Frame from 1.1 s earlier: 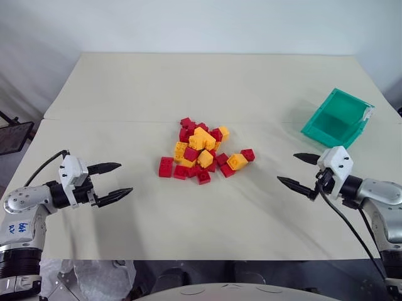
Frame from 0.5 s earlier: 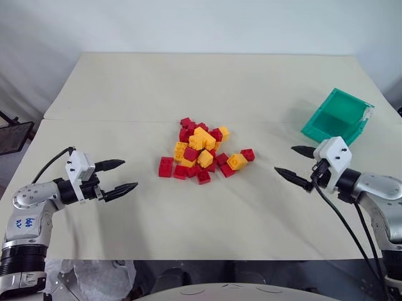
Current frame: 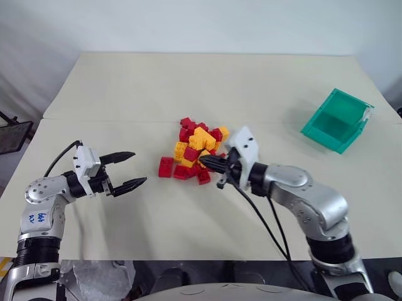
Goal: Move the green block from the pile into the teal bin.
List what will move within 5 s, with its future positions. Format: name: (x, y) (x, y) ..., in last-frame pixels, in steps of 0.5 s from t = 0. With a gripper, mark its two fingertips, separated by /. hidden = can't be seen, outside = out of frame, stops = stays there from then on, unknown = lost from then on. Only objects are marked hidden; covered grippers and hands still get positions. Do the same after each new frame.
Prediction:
green block: hidden hidden (210, 131) (209, 132) (207, 133) (207, 134) (205, 134) (198, 136) (224, 134) (271, 130) (317, 125)
large yellow block: (205, 138) (211, 127) (220, 116) (221, 117) (222, 119) (223, 120) hidden hidden hidden hidden (226, 120)
small yellow block: (205, 159) (206, 155) (207, 151) (209, 151) (210, 151) (212, 150) (210, 151) (207, 151) (208, 150) (210, 150) (212, 150)
small red block: (191, 154) (201, 147) (214, 141) (216, 142) (218, 142) (220, 142) (218, 141) (216, 141) (217, 142) (219, 142) (221, 142)
left gripper: (135, 154)/(147, 178) (137, 151)/(149, 176) (138, 146)/(151, 171) (141, 144)/(153, 169) (143, 142)/(154, 167) (147, 140)/(157, 165) (152, 141)/(163, 168) (153, 146)/(165, 172) (170, 140)/(182, 166) (199, 127)/(211, 154) (227, 114)/(240, 142)
right gripper: (200, 157)/(199, 159) (198, 145)/(197, 147) (216, 129)/(215, 131) (243, 132)/(237, 142) (271, 136)/(258, 153) (258, 128)/(244, 151) (213, 123)/(205, 145) (199, 127)/(194, 145) (225, 126)/(221, 141) (271, 121)/(270, 134) (318, 116)/(319, 127)

